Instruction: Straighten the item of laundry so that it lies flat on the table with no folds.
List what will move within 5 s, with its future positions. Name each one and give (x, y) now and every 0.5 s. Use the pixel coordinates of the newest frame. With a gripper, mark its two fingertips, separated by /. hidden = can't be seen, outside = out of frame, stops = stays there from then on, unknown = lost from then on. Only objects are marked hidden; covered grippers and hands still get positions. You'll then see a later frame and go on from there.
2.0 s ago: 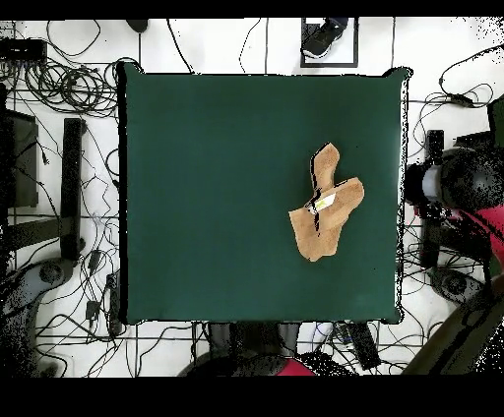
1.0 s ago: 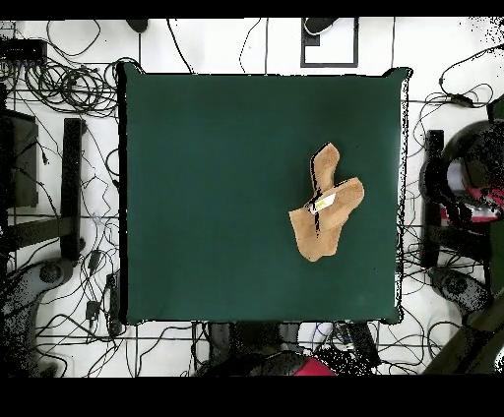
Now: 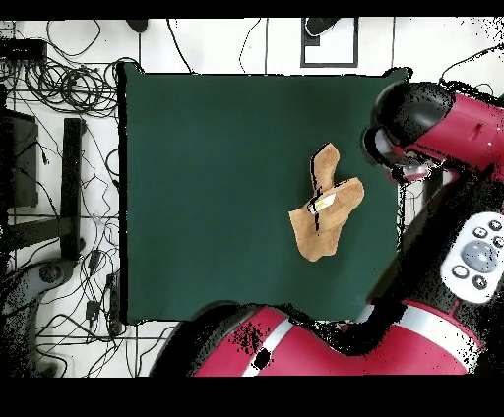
red robot arm gripper: (383, 171)/(383, 150) (358, 167)/(358, 146) (337, 164)/(337, 144) (322, 161)/(322, 141) (316, 160)/(316, 140) (328, 168)/(328, 148) (327, 174)/(327, 154) (319, 176)/(319, 155) (317, 175)/(317, 155) (317, 176)/(317, 155) (313, 177)/(313, 157)

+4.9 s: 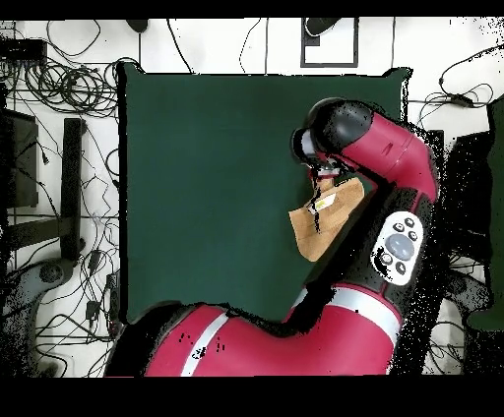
red robot arm gripper: (314, 176)/(314, 156) (306, 181)/(306, 161) (301, 186)/(301, 165) (297, 190)/(298, 169) (302, 194)/(303, 173) (311, 198)/(312, 178) (316, 203)/(317, 183) (316, 210)/(316, 190) (315, 212)/(316, 195) (314, 213)/(315, 201) (312, 212)/(313, 206)

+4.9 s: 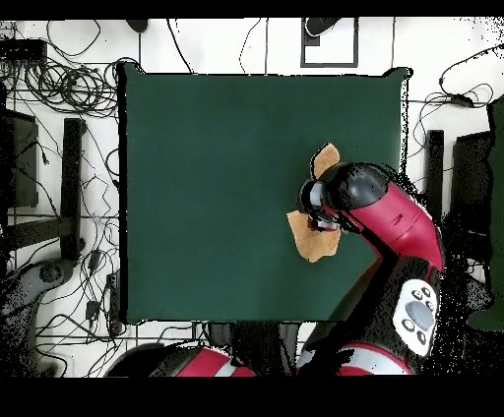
red robot arm gripper: (312, 213)/(313, 207) (313, 209)/(314, 201) (324, 200)/(325, 186) (332, 194)/(333, 175) (330, 194)/(331, 175) (326, 194)/(327, 174) (323, 195)/(324, 176) (325, 198)/(326, 180) (326, 200)/(327, 186) (326, 200)/(327, 191) (326, 199)/(326, 193)

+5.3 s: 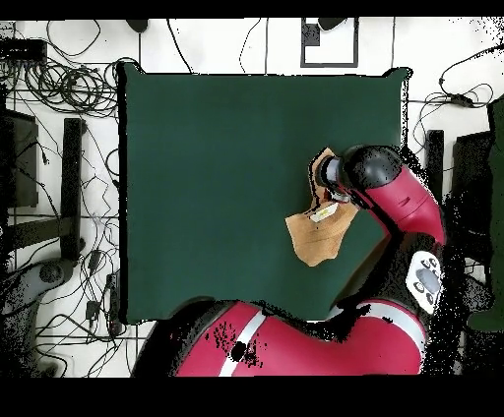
red robot arm gripper: (325, 199)/(326, 194) (323, 201)/(324, 196) (314, 203)/(314, 196) (304, 206)/(305, 192) (300, 210)/(302, 191) (325, 227)/(326, 206) (366, 252)/(365, 231) (386, 247)/(385, 226) (382, 236)/(381, 215) (376, 214)/(375, 194) (361, 205)/(361, 187)

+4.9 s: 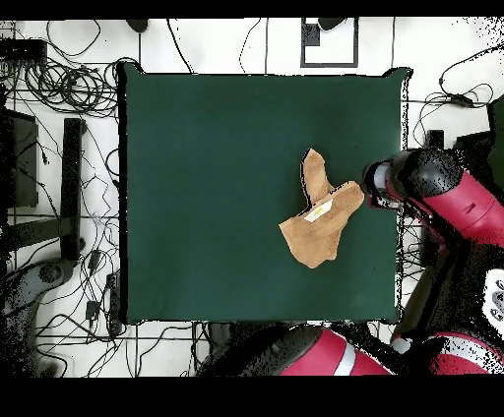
red robot arm gripper: (365, 205)/(365, 186) (346, 204)/(346, 189) (330, 204)/(330, 195) (321, 200)/(321, 194) (324, 199)/(324, 192) (332, 196)/(332, 183) (332, 188)/(332, 172) (332, 185)/(332, 168) (332, 186)/(332, 168) (329, 197)/(330, 178) (326, 202)/(326, 182)

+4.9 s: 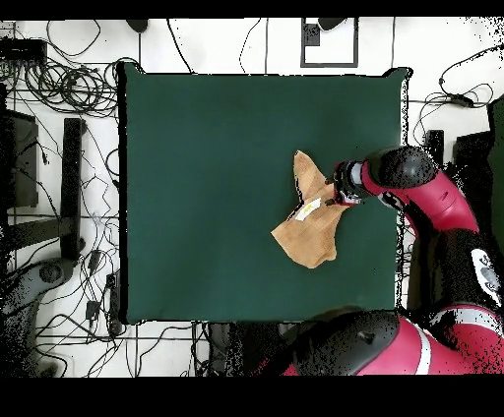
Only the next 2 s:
red robot arm gripper: (326, 202)/(326, 183) (328, 199)/(328, 179) (325, 184)/(325, 165) (324, 176)/(324, 156) (327, 177)/(327, 157)

